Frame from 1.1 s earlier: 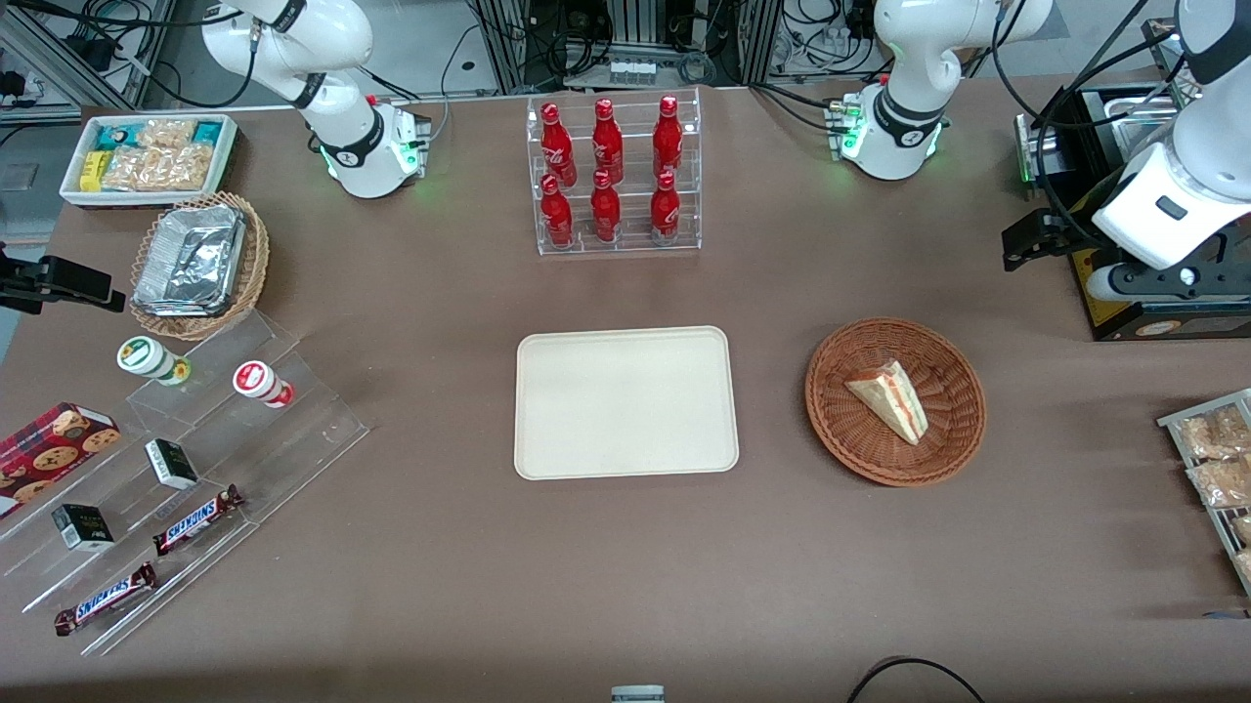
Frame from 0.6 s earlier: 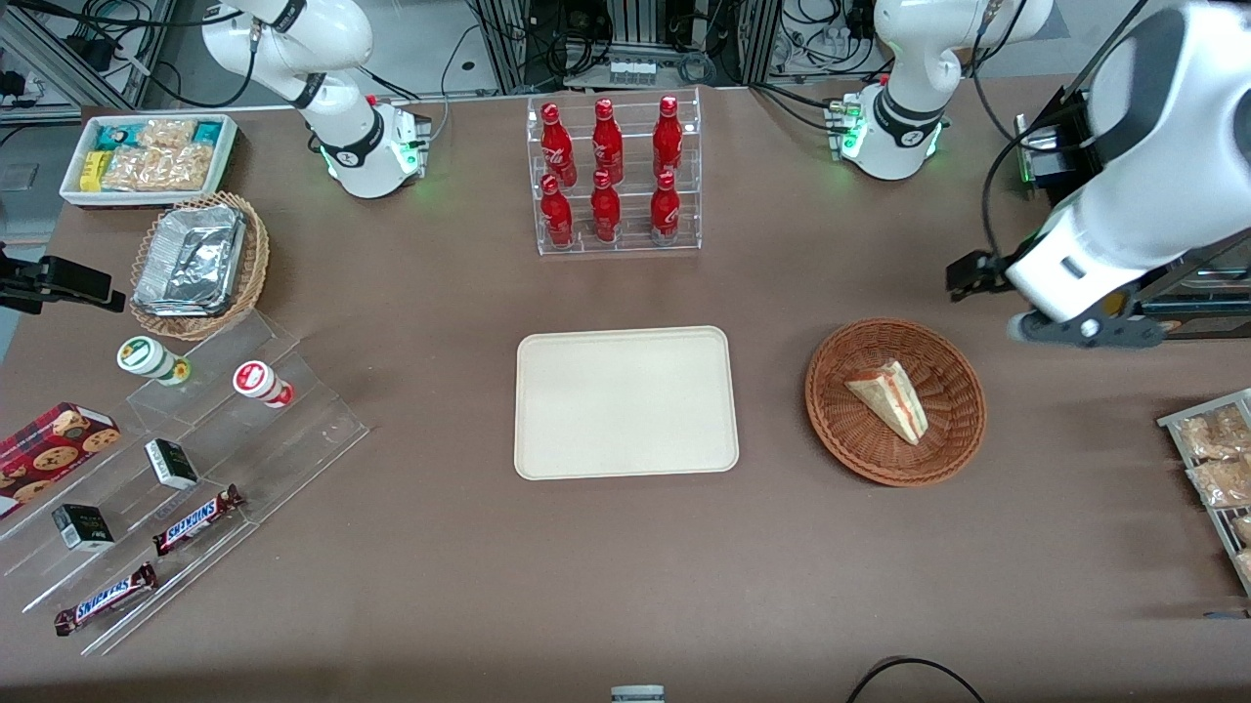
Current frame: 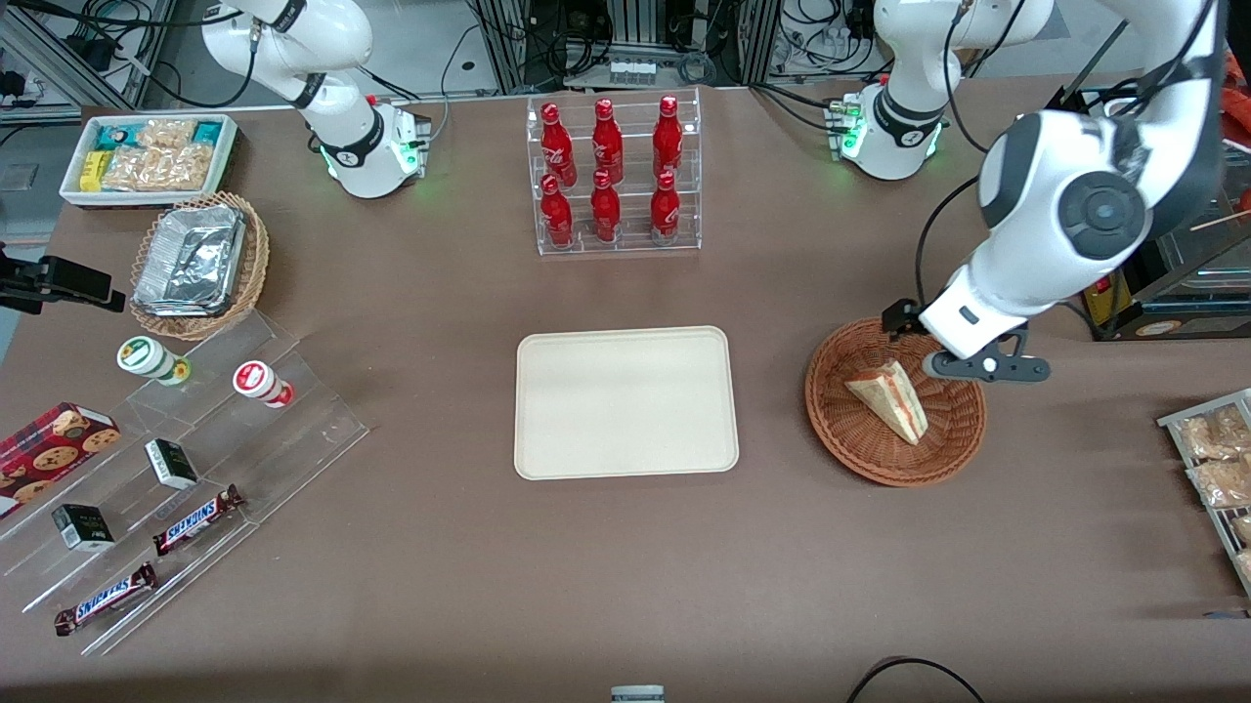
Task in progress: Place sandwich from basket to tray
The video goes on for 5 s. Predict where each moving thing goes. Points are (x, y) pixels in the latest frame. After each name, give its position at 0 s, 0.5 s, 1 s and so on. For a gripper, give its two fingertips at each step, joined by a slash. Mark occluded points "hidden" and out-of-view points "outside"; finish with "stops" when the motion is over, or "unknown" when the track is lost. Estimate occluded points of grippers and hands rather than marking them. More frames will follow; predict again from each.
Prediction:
triangular sandwich: (891, 400) (891, 400) (891, 400) (891, 400) (891, 400) (891, 400) (897, 398) (835, 400) (746, 405) (667, 407) (626, 405)
gripper: (895, 336)/(960, 340) (875, 360)/(932, 351) (877, 377)/(918, 349) (882, 385)/(910, 347) (878, 398)/(905, 358) (876, 399)/(896, 367) (888, 384)/(897, 373) (843, 382)/(851, 378) (742, 386)/(751, 384) (653, 377)/(662, 374) (617, 381)/(625, 378)

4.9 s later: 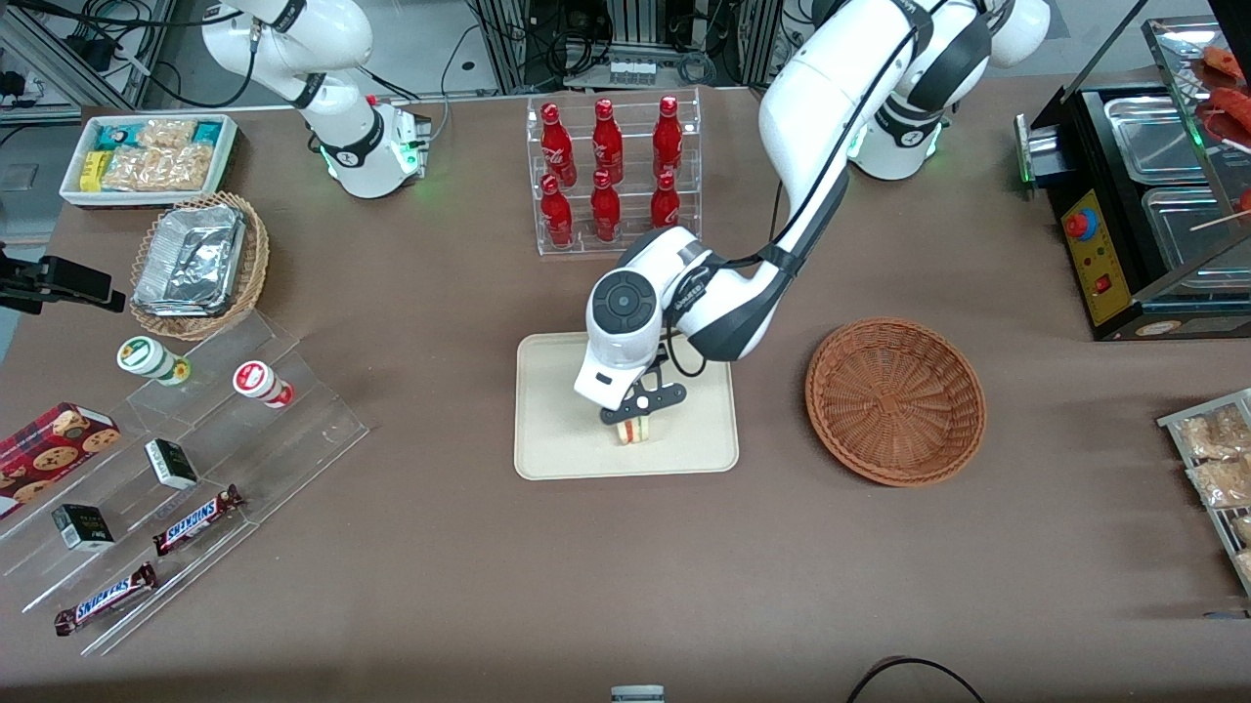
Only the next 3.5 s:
gripper: (621, 379)/(629, 377) (615, 386)/(622, 383) (598, 392)/(628, 381) (609, 387)/(664, 369) (720, 437)/(780, 418) (847, 421)/(913, 411) (948, 355)/(1022, 356) (1011, 274)/(1092, 282)

